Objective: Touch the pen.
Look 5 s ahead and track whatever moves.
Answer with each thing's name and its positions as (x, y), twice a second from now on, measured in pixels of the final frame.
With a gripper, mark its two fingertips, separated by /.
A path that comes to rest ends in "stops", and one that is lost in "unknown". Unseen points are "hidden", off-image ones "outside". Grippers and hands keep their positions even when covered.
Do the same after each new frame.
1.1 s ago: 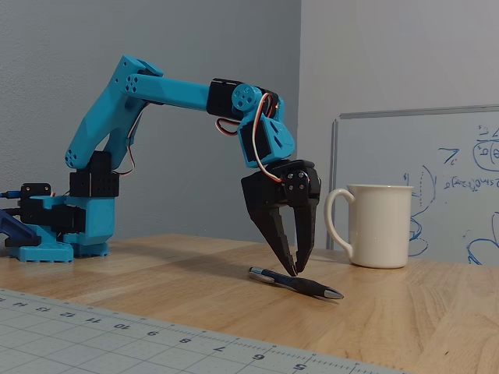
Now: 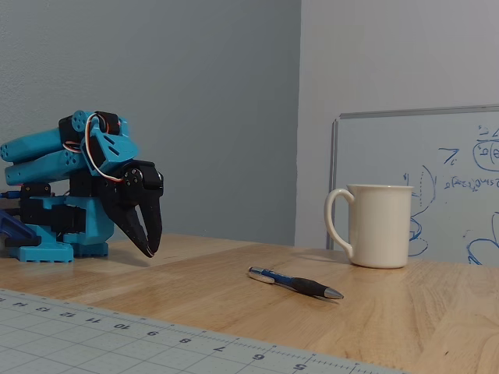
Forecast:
gripper: (154, 255)/(154, 255) (154, 255)/(154, 255) (154, 255)/(154, 255) (176, 211)/(176, 211) (232, 166)/(232, 166) (281, 186)/(282, 186) (307, 244)/(307, 244) (309, 276)/(309, 276) (309, 276)/(310, 276) (312, 280)/(312, 280) (315, 279)/(315, 279)

